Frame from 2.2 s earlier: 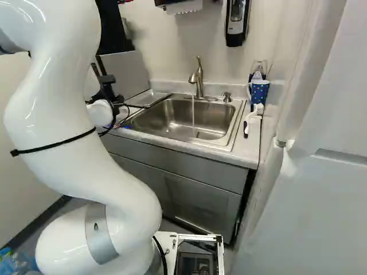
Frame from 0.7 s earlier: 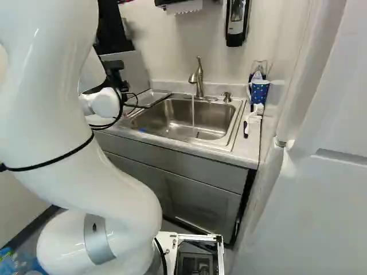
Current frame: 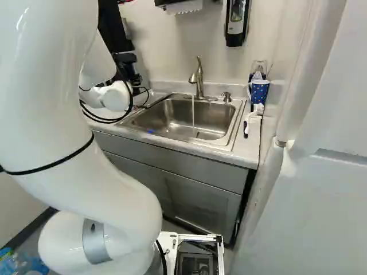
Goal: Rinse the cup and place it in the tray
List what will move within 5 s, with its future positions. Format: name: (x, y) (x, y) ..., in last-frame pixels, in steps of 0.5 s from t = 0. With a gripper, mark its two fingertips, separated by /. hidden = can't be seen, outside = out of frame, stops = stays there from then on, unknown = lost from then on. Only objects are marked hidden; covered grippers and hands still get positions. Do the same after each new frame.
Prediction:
black cup: (134, 86) (143, 85) (151, 87) (159, 92) (168, 99) (175, 106) (183, 109) (190, 110) (192, 110) stops
black robot gripper: (127, 79)/(141, 79) (136, 78)/(150, 78) (144, 80)/(159, 81) (153, 86)/(167, 86) (161, 93)/(176, 94) (168, 100)/(184, 101) (177, 103)/(192, 104) (183, 104)/(199, 105) (185, 105)/(201, 106) stops

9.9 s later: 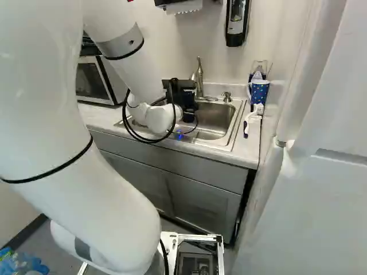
black cup: (189, 111) (180, 108) (173, 101) (171, 96) (166, 91) (161, 86) (159, 85) stops
black robot gripper: (182, 105)/(197, 106) (173, 102)/(189, 103) (166, 95)/(182, 95) (164, 90)/(180, 90) (160, 84)/(175, 84) (154, 80)/(169, 80) (154, 79)/(168, 80) (155, 77)/(168, 83) (158, 75)/(166, 86) (160, 75)/(166, 88) (162, 75)/(164, 89)

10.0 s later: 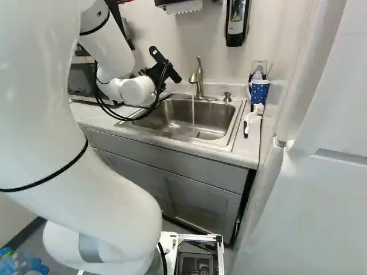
black cup: (159, 84) (159, 84) (159, 85) (159, 85) (160, 85) (157, 84) (151, 82) (146, 81) (146, 84) (146, 86) (146, 89)
black robot gripper: (160, 75)/(166, 88) (157, 76)/(167, 86) (155, 77)/(168, 83) (153, 79)/(168, 80) (153, 80)/(167, 78) (150, 78)/(165, 77) (144, 76)/(158, 76) (139, 75)/(154, 75) (139, 79)/(154, 80) (140, 82)/(154, 83) (140, 85)/(155, 85)

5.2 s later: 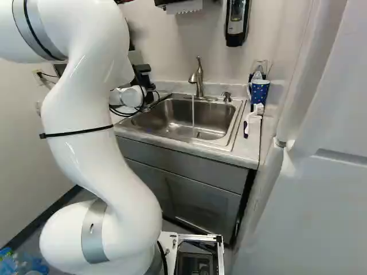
black robot gripper: (140, 86)/(155, 87) (140, 87)/(155, 87) (139, 87)/(156, 88) (134, 86)/(160, 87) (134, 81)/(159, 82) (133, 77)/(158, 77) (132, 72)/(158, 73) (133, 68)/(158, 68) (134, 65)/(160, 64) (137, 61)/(162, 60) (139, 58)/(164, 58)

